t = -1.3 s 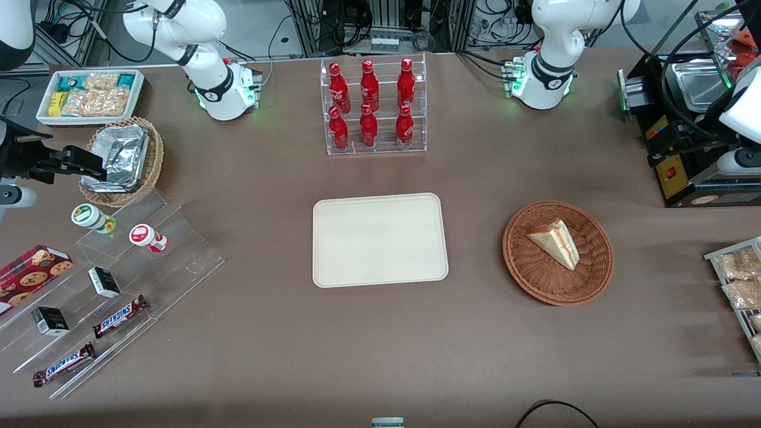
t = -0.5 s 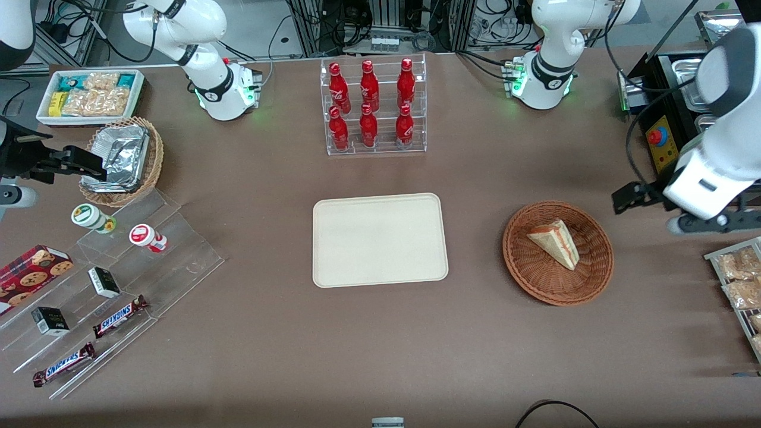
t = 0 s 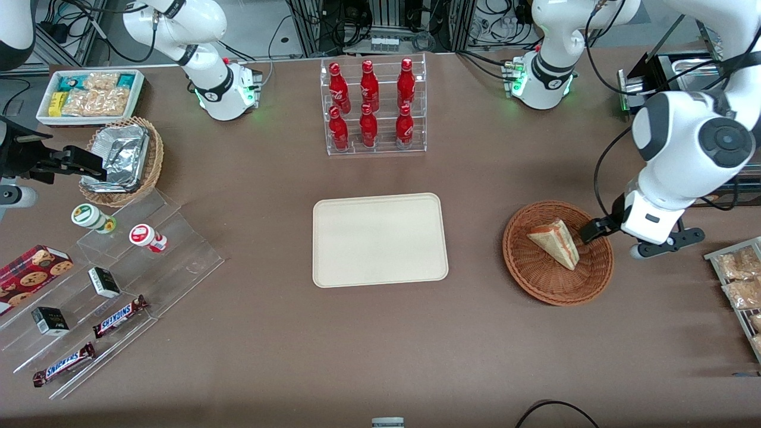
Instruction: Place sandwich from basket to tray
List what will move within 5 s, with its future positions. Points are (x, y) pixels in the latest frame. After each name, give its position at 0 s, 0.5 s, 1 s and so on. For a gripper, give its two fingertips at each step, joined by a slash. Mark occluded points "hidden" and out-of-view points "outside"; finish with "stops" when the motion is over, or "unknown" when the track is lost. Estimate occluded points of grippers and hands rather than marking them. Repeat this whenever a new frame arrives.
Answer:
triangular sandwich: (555, 243) (555, 243) (555, 243) (555, 243) (556, 243) (547, 236) (468, 242) (418, 244) (394, 243) (386, 239) (378, 236)
gripper: (586, 240)/(622, 230) (562, 247)/(590, 230) (552, 245)/(578, 228) (545, 247)/(569, 230) (552, 241)/(561, 234) (547, 223)/(552, 220) (458, 221)/(463, 220) (409, 229)/(414, 229) (382, 228)/(387, 229) (373, 227)/(382, 228) (373, 234)/(407, 234)

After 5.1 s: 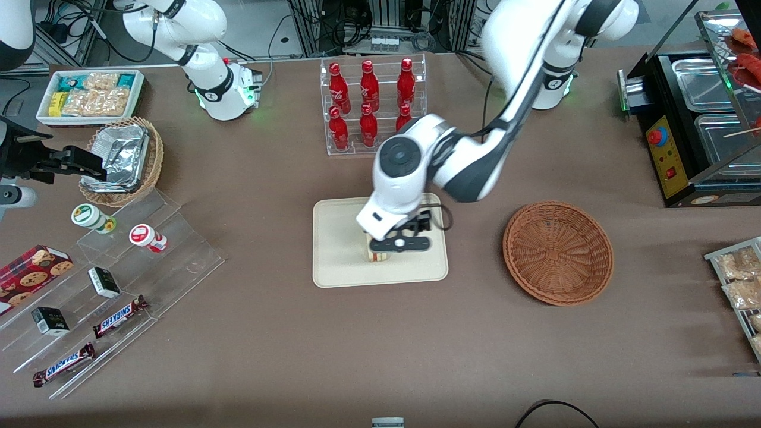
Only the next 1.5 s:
gripper: (381, 235)/(417, 233) (456, 209)/(497, 202) (578, 171)/(626, 170) (630, 168)/(681, 170)

